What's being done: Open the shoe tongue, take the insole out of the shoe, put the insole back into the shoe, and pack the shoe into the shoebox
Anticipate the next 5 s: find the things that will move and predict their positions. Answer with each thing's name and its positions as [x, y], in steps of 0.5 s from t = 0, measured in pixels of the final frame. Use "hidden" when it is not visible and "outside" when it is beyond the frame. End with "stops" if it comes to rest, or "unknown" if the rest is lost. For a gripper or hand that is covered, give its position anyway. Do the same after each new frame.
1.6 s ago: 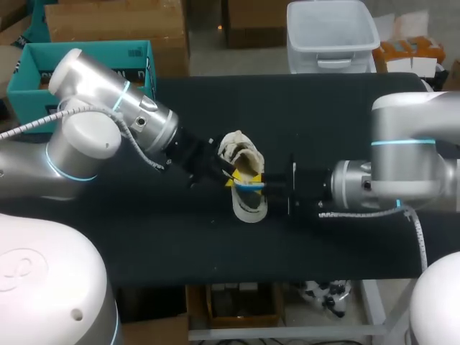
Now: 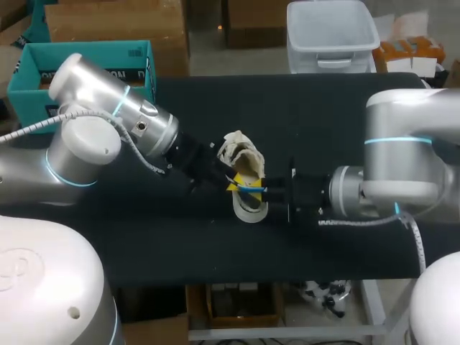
robot's left gripper: [239, 183] [238, 179] [241, 179] [239, 180] [226, 172] [209, 157] [193, 147] [184, 146] [178, 148] [183, 144] [187, 149]
robot's right gripper: [255, 191] [253, 187] [253, 191] [256, 191] [257, 194] [254, 202] [250, 197] [253, 193] [254, 201] [259, 190] [291, 171]

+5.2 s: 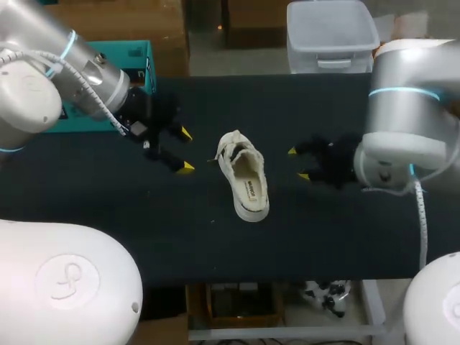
black and white canvas shoe: [243, 175] [243, 175] [243, 175] [243, 175] [243, 175] [243, 175] [243, 175] [241, 173] [237, 167] [230, 160] [221, 149]
white and blue insole: [244, 179] [244, 179] [244, 179] [244, 179] [244, 179] [244, 179] [244, 179] [243, 177] [238, 170] [232, 163] [222, 153]
robot's left gripper: [186, 150] [189, 152] [195, 157] [205, 161] [220, 166] [222, 165] [232, 163] [234, 165] [233, 163] [218, 144] [212, 136]
robot's right gripper: [300, 164] [313, 161] [308, 153] [315, 144] [312, 143] [310, 145] [312, 143] [310, 142] [309, 144] [314, 145] [303, 150]

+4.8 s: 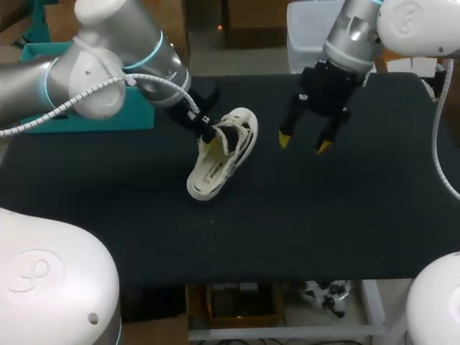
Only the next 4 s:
black and white canvas shoe: [223, 153] [218, 142] [206, 108] [166, 81] [126, 55] [101, 46] [90, 51] [92, 69] [95, 80]
white and blue insole: [224, 157] [219, 147] [207, 113] [167, 87] [126, 61] [101, 53] [89, 58] [91, 75] [94, 86]
robot's left gripper: [210, 139] [204, 124] [190, 86] [142, 44] [105, 29] [82, 23] [73, 33] [82, 51] [87, 57]
robot's right gripper: [304, 144] [317, 153] [320, 148] [313, 146] [311, 140] [311, 134] stops

